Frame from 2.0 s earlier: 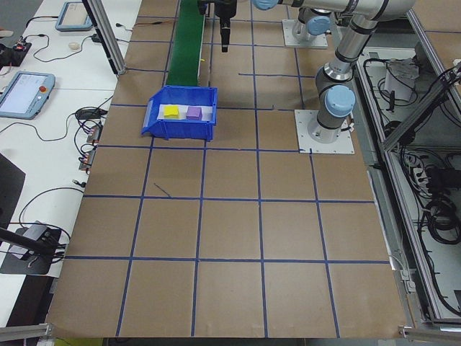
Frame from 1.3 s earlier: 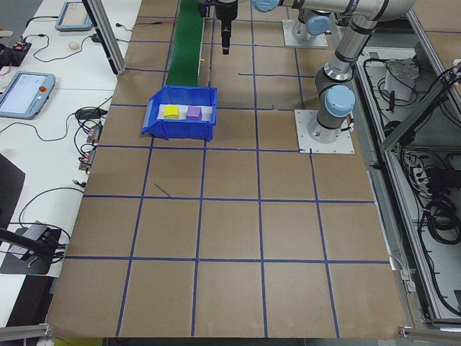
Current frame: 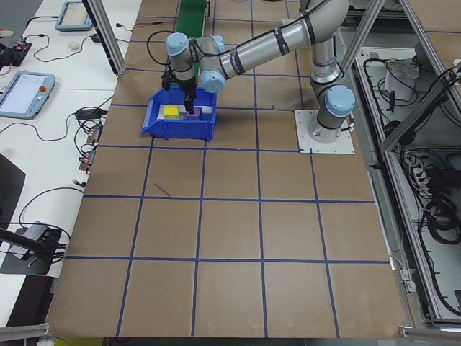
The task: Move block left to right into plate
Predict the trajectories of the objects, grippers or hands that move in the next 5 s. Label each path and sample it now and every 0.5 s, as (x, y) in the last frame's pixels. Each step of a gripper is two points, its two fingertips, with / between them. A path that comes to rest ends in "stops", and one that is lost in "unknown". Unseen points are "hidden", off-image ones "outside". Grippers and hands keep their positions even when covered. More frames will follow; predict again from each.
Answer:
purple block: (194, 113) (194, 113) (192, 106) (186, 81) (182, 66) (182, 66) (182, 67) (183, 65) (184, 60) (185, 56) (186, 52)
yellow block: (171, 112) (171, 112) (171, 112) (171, 112) (171, 112) (171, 112) (171, 112) (171, 109) (172, 103) (174, 92) (181, 68)
black robot gripper: (190, 114)/(191, 108) (189, 117)/(190, 111) (186, 111)/(187, 105) (181, 86)/(182, 80) (177, 75)/(177, 68) (173, 89)/(174, 82) (170, 102)/(171, 97) (169, 108)/(170, 102) (170, 105)/(171, 99) (173, 97)/(174, 90) (180, 71)/(181, 65)

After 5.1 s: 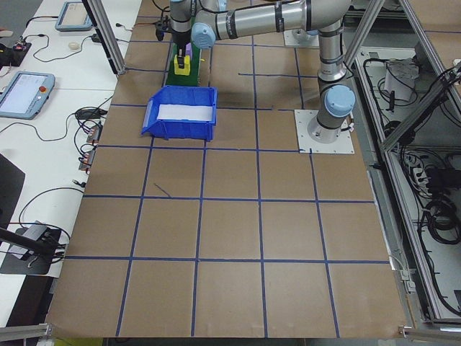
purple block: (186, 51) hidden (187, 43) (187, 40) (188, 30) (189, 17) hidden hidden hidden hidden hidden
yellow block: (182, 65) (182, 73) (182, 73) (183, 68) (183, 64) (184, 61) (184, 56) (185, 52) (186, 47) (186, 43) (187, 40)
black robot gripper: (181, 68)/(181, 62) (180, 77)/(180, 71) (181, 70)/(182, 64) (197, 63)/(198, 58) (208, 60)/(208, 55) (213, 57)/(213, 53) stops

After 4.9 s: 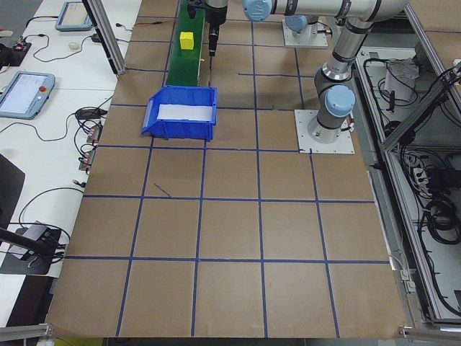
yellow block: (187, 40) (187, 37) (188, 33) (189, 27) (190, 21) hidden hidden hidden hidden hidden hidden

